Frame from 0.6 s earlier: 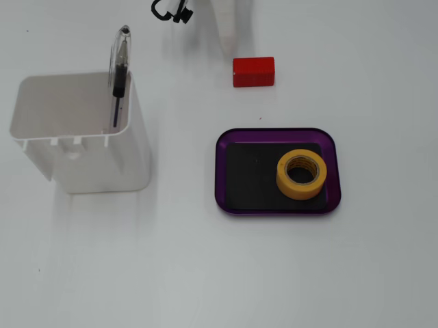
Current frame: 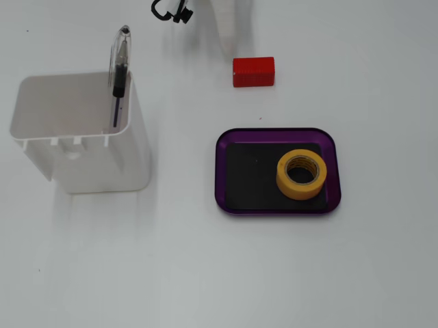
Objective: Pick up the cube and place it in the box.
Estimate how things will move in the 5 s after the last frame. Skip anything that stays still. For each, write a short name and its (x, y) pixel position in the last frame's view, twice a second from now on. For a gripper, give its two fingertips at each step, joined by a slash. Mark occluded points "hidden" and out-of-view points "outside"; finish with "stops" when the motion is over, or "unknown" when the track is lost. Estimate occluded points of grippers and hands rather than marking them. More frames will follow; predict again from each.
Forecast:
red block: (254, 72) (254, 72) (254, 72) (254, 72) (254, 72) (254, 72) (251, 63) (281, 72) (257, 128) (257, 143) (252, 158)
white robot gripper: (229, 55)/(229, 58) (221, 47)/(222, 50) (213, 40)/(214, 42) (225, 31)/(225, 41) (260, 30)/(260, 50) (257, 88)/(256, 60) (253, 81)/(250, 59) (285, 91)/(280, 71) (257, 149)/(256, 126) (257, 164)/(256, 138) (254, 163)/(252, 137)

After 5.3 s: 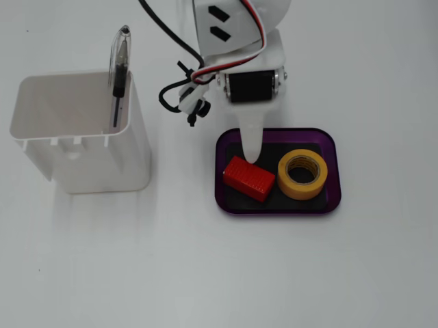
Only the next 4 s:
white robot gripper: (252, 162)/(250, 135) (255, 29)/(255, 66) outside outside (233, 51)/(233, 53) (233, 60)/(233, 61) (233, 57)/(233, 59) stops

